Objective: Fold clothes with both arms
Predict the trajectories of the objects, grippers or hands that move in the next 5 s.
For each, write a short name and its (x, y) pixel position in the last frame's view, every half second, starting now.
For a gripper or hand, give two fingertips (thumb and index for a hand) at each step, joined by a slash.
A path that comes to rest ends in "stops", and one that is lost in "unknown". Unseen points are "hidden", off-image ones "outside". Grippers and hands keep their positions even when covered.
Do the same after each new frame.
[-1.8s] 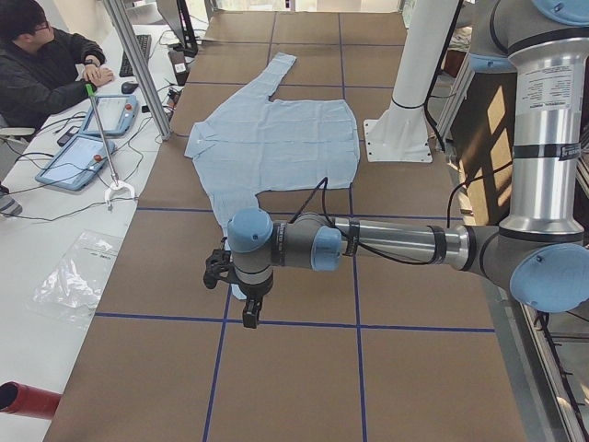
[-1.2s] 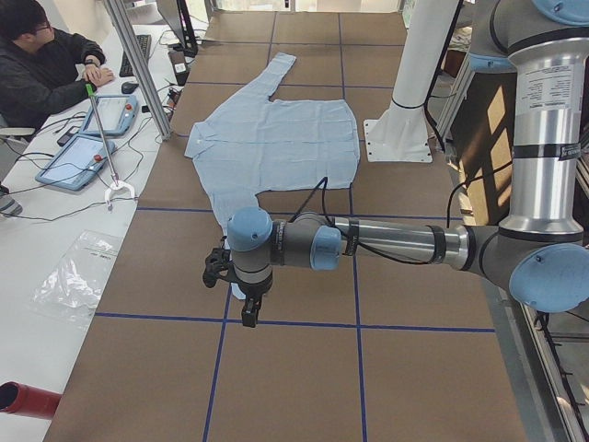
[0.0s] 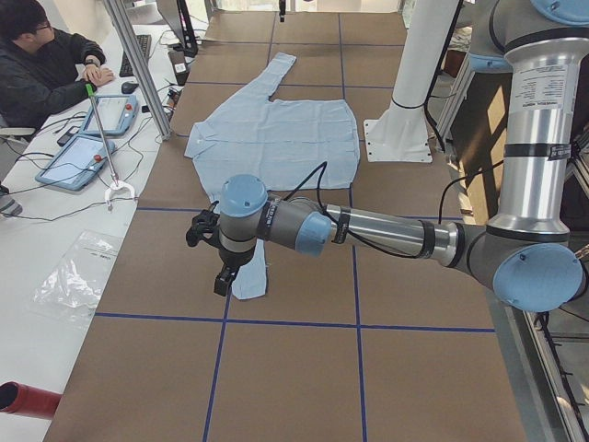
robot's right gripper: (283, 23)/(282, 17) (285, 33)/(283, 27) (279, 47)/(277, 40) (279, 55)/(276, 49) (279, 55)/(278, 52) (280, 56)/(278, 53) (280, 57)/(278, 53) (280, 56)/(279, 54) (279, 55)/(279, 54) (275, 53)/(275, 53) (263, 55)/(263, 55)

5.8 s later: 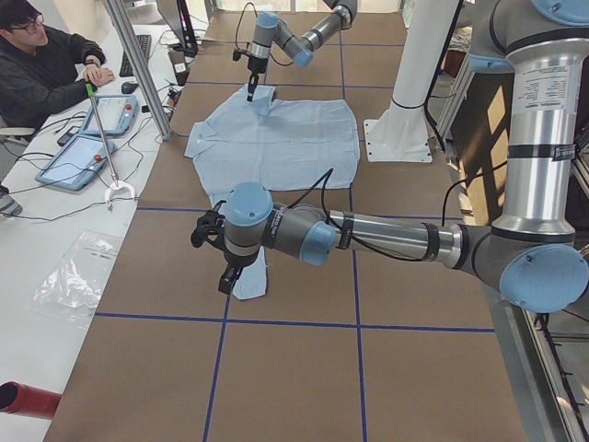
hand on the left: (87, 66)/(94, 70) (87, 66)/(94, 70) (87, 66)/(94, 70) (87, 66)/(94, 70) (62, 67)/(69, 72) outside outside outside outside (71, 64)/(81, 62) (57, 74)/(67, 79)
hand on the right: (105, 70)/(113, 75) (105, 70)/(113, 75) (105, 70)/(113, 75) (105, 70)/(113, 75) (105, 70)/(113, 74) (105, 70)/(114, 74) (106, 69)/(114, 74) (105, 69)/(113, 74) (85, 73)/(92, 78) (66, 77)/(72, 82) (54, 80)/(63, 85)
robot's left gripper: (229, 287)/(245, 258) (229, 293)/(244, 264) (229, 297)/(244, 267) (229, 298)/(244, 268) (229, 299)/(244, 269) (228, 300)/(243, 269) (223, 295)/(237, 264) (220, 285)/(226, 254) (239, 290)/(237, 263) (238, 302)/(236, 281) (239, 298)/(239, 279)
robot's right gripper: (250, 100)/(250, 100) (245, 126)/(245, 126) (236, 133)/(236, 133) (233, 138)/(233, 138) (233, 138)/(233, 138) (232, 138)/(233, 137) (231, 136)/(235, 133) (238, 120)/(243, 115) (245, 97)/(248, 90) (251, 81)/(252, 72) (252, 80)/(252, 71)

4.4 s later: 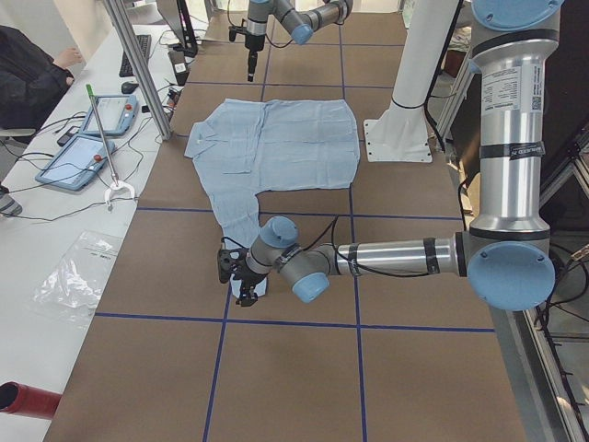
hand on the left: (74, 63)/(83, 60) (60, 72)/(69, 76) (51, 79)/(60, 88) (53, 83)/(60, 91) stops
hand on the right: (68, 76)/(74, 81) (56, 79)/(64, 84) (49, 82)/(58, 88) (51, 86)/(59, 91) (53, 91)/(61, 94) stops
robot's left gripper: (239, 302)/(236, 280) (238, 298)/(238, 279) (241, 299)/(241, 283) (242, 303)/(243, 289) (242, 303)/(242, 289) (242, 302)/(243, 288) (243, 302)/(244, 289) (244, 301)/(245, 290) stops

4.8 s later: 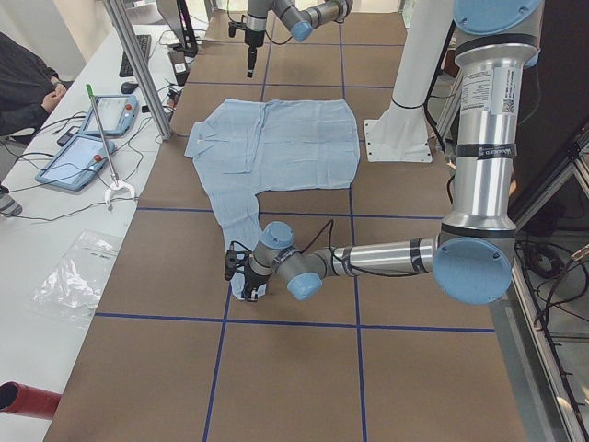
light blue shirt: (271, 159) (271, 159) (271, 159) (271, 159) (271, 159) (271, 158) (271, 157) (271, 156) (271, 152) (273, 148) (275, 146)
robot's left gripper: (244, 297)/(244, 293) (244, 297)/(244, 293) (244, 302)/(245, 289) (245, 303)/(245, 290) (245, 302)/(245, 292) (245, 298)/(245, 293) (244, 288)/(244, 288) (238, 231)/(238, 231) (228, 166)/(228, 166) (237, 119)/(237, 119) (249, 96)/(249, 96)
robot's right gripper: (250, 78)/(251, 69) (250, 78)/(251, 69) (250, 78)/(251, 69) (250, 78)/(251, 69) (250, 78)/(251, 69) (250, 78)/(251, 69) (251, 77)/(252, 69) (252, 71)/(253, 63) (255, 63)/(256, 54) (261, 52)/(260, 44) (262, 51)/(261, 42)

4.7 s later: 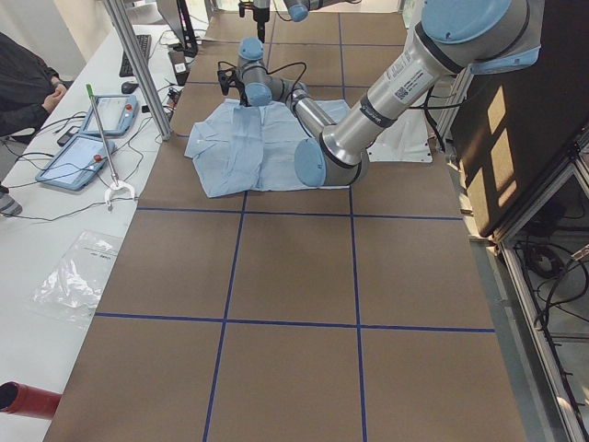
hand on the right: (54, 93)/(63, 95) (54, 93)/(63, 95) (54, 93)/(63, 95) (54, 93)/(63, 95) (54, 93)/(63, 95) (54, 93)/(63, 95) (54, 93)/(63, 95) (54, 93)/(62, 94) (51, 97)/(59, 99) (49, 100)/(56, 103) (46, 103)/(53, 107)
robot's left gripper: (243, 104)/(243, 104) (251, 96)/(251, 96) (256, 101)/(256, 98) (261, 103)/(258, 86) (272, 120)/(268, 99) (288, 126)/(284, 105) (295, 126)/(290, 105) stops
robot's right gripper: (262, 51)/(261, 42) (262, 51)/(261, 42) (261, 52)/(261, 43) (264, 57)/(262, 48) (277, 72)/(276, 65) (304, 89)/(305, 81) (328, 101)/(328, 91) (335, 103)/(335, 93) (339, 104)/(338, 97) stops

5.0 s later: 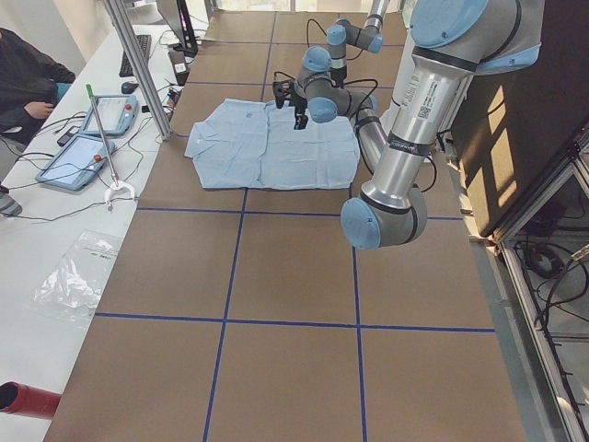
hand on the right: (46, 103)/(53, 107) (43, 96)/(50, 101) (40, 90)/(47, 95) (38, 85)/(44, 92) (39, 88)/(45, 95) (40, 91)/(47, 97) (43, 92)/(50, 98) (47, 93)/(54, 99) (42, 102)/(49, 108) (32, 117)/(38, 123) (22, 131)/(28, 138)
robot's left gripper: (295, 128)/(291, 107) (296, 129)/(291, 108) (296, 129)/(291, 108) (296, 130)/(291, 110) (304, 149)/(300, 129) (335, 175)/(329, 156) (348, 186)/(342, 170) (348, 191)/(343, 177) (347, 192)/(343, 183) (346, 190)/(344, 184) (345, 186)/(345, 186)

